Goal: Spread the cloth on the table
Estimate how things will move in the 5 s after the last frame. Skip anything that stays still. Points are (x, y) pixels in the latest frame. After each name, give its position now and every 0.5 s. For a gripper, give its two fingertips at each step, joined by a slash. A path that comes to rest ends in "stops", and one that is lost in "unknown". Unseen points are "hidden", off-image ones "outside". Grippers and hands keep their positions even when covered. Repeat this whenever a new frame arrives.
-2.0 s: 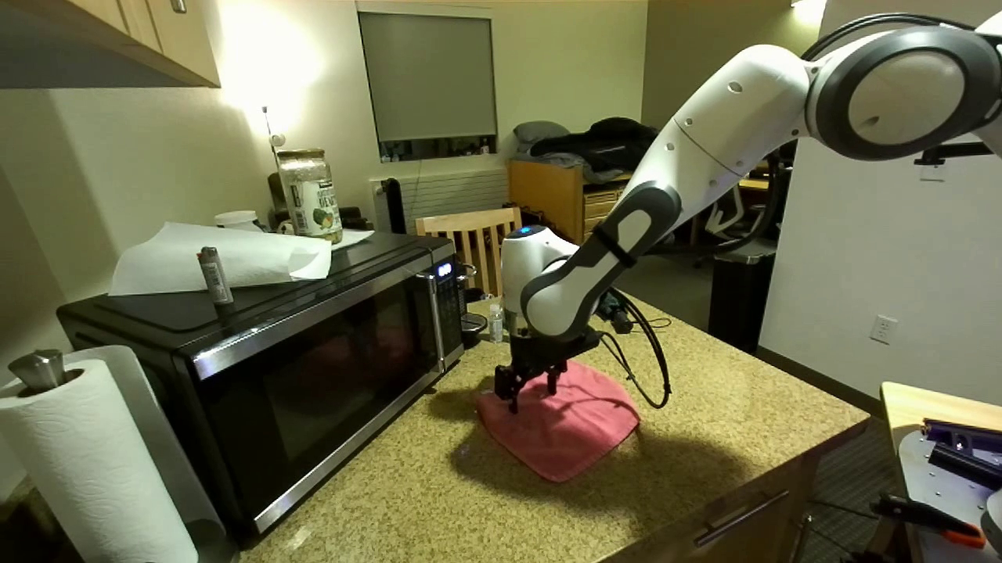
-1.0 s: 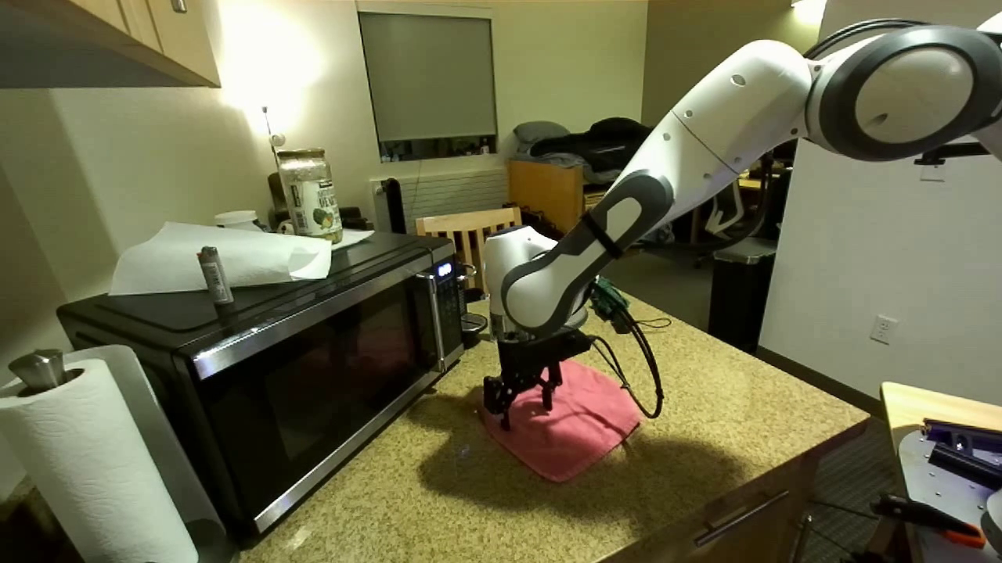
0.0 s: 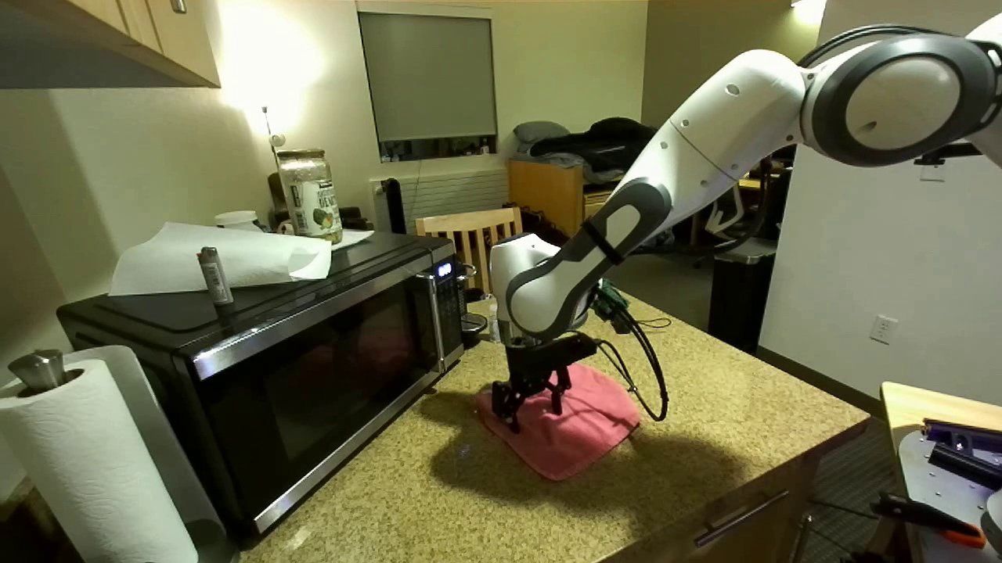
gripper: (557, 413)/(518, 431) (541, 410)/(502, 428) (517, 405)/(478, 423) (513, 405)/(474, 422) (552, 430)/(511, 449) (596, 446)/(552, 467) (636, 460)/(587, 477) (656, 458)/(605, 467) (655, 455)/(604, 464) (644, 417)/(596, 423) (624, 385)/(581, 395)

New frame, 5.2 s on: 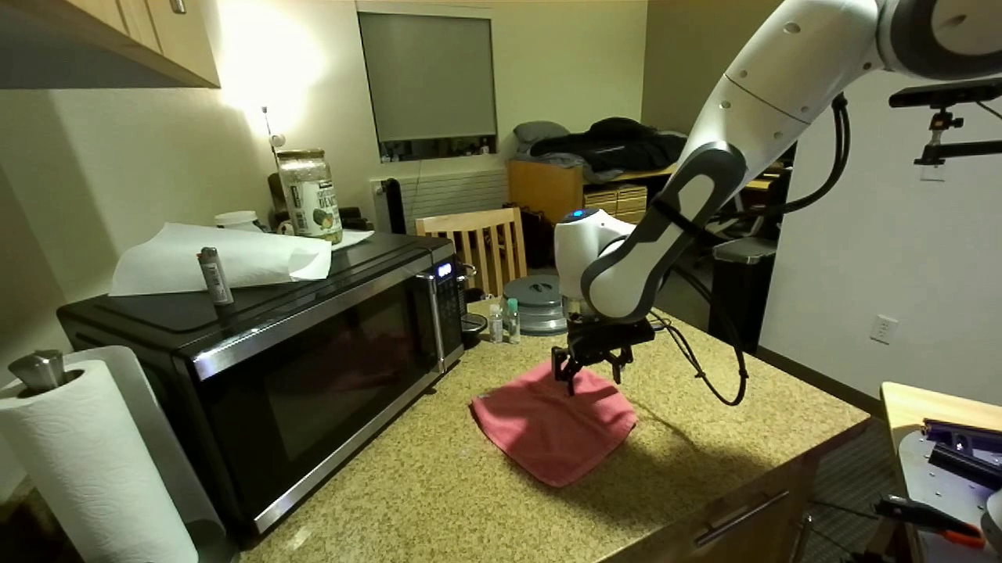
pink cloth: (554, 419) (554, 421) (550, 424) (542, 428) (527, 436) (519, 441) (508, 449) (513, 451) (527, 453) (549, 461) (554, 460)
gripper: (615, 381)/(573, 392) (599, 377)/(558, 385) (586, 395)/(545, 400) (574, 401)/(534, 406) (555, 408)/(515, 416) (548, 409)/(508, 420) (535, 416)/(496, 433) (538, 416)/(498, 432) (558, 417)/(518, 434) (588, 421)/(547, 439) (596, 391)/(554, 408)

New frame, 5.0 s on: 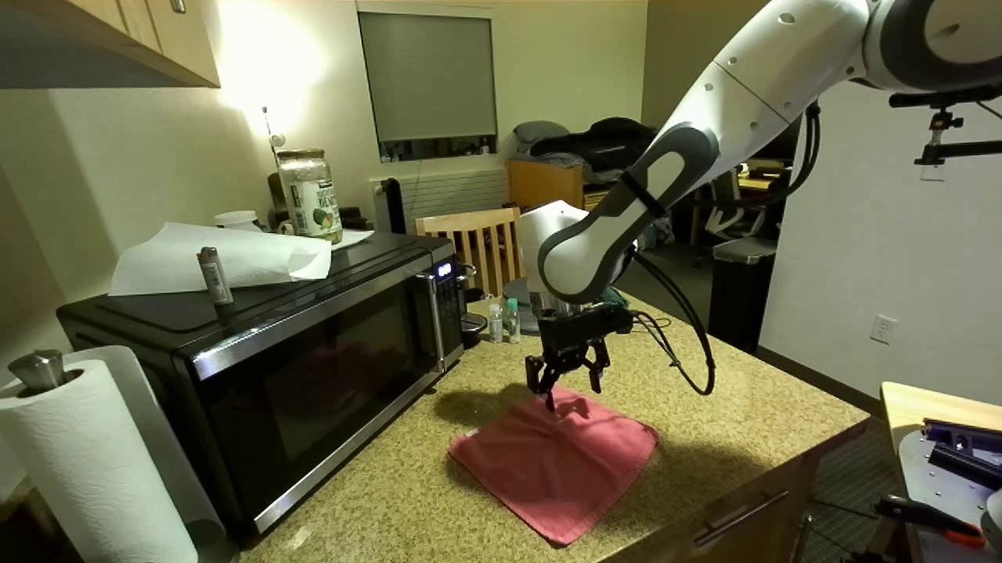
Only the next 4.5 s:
gripper: (596, 391)/(554, 408) (609, 381)/(566, 397) (626, 379)/(582, 395) (639, 374)/(594, 388) (649, 364)/(603, 375) (653, 351)/(606, 359) (660, 338)/(613, 345) stops

